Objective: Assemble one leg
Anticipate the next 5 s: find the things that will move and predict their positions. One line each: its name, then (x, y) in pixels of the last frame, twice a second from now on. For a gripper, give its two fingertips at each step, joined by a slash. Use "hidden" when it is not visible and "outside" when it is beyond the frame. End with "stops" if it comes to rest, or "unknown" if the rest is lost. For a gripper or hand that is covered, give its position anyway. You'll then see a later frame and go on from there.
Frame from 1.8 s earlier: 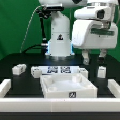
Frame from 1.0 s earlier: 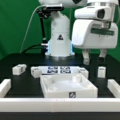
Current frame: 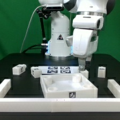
white square tabletop: (67, 86) (67, 86) (67, 86) (67, 86) (67, 86) (67, 86) (67, 87) (65, 88) (70, 88) (84, 90) (87, 91)
gripper: (83, 70)/(86, 66) (78, 74)/(75, 68) (78, 74)/(74, 68) (69, 77)/(66, 70) (64, 78)/(62, 72) (63, 84)/(61, 76) (63, 82)/(62, 77) (63, 80)/(63, 79) (67, 80)/(67, 79) (83, 82)/(83, 82) (86, 83)/(86, 82)

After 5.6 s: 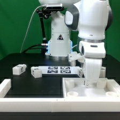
gripper: (87, 86)/(85, 80) (87, 87)/(85, 79) (91, 77)/(89, 70) (92, 72)/(92, 66) (87, 70)/(96, 67) (93, 68)/(108, 67) (96, 67)/(113, 67) (92, 69)/(109, 68) (92, 66)/(108, 67) (92, 68)/(108, 68) (92, 71)/(108, 72)

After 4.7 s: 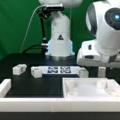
white table leg with tags: (102, 72) (101, 72) (99, 72) (99, 69) (98, 64) (99, 62) (101, 63) (105, 62) (105, 63) (104, 62) (106, 63)
gripper: (93, 69)/(108, 70) (92, 71)/(107, 72) (96, 72)/(102, 72) (96, 72)/(102, 72) (95, 61)/(102, 61) (97, 63)/(105, 64) (96, 63)/(104, 63) (101, 61)/(109, 61) (100, 60)/(108, 60) (100, 60)/(108, 59) (100, 62)/(108, 61)

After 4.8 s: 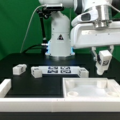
white square tabletop: (90, 91) (90, 91) (90, 91) (90, 91) (90, 91) (88, 91) (87, 90) stops
white table leg with tags: (104, 62) (109, 63) (113, 65) (109, 73) (112, 76) (112, 80) (112, 82) (109, 82) stops
gripper: (99, 61)/(107, 60) (106, 61)/(114, 60) (107, 63)/(116, 63) (104, 70)/(113, 69) (107, 73)/(116, 73) (109, 76)/(118, 76) (107, 79)/(115, 78) (103, 80)/(119, 79) (101, 80)/outside (98, 75)/(118, 73) (103, 76)/outside

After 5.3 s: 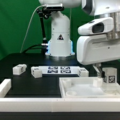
white square tabletop: (87, 90) (87, 90) (87, 90) (88, 91) (90, 91) stops
white table leg with tags: (109, 82) (109, 82) (109, 82) (110, 82) (112, 83) (112, 83) (113, 83) (113, 83) (113, 83) (111, 83) (111, 83)
gripper: (103, 77)/outside (103, 79)/(116, 76) (105, 78)/(114, 77) (107, 78)/(117, 78) (108, 78)/(116, 79) (107, 78)/(116, 80) (103, 77)/outside (104, 78)/outside (102, 79)/(119, 76) (106, 78)/(116, 77) (107, 78)/(117, 78)

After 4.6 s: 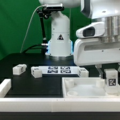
gripper: (106, 78)/(116, 77) (107, 78)/(117, 79) (109, 78)/(115, 79) (111, 78)/(115, 79) (108, 76)/outside (104, 77)/outside (99, 80)/outside (103, 79)/(115, 78) (105, 79)/(115, 79) (108, 79)/(115, 80) (112, 78)/(115, 80)

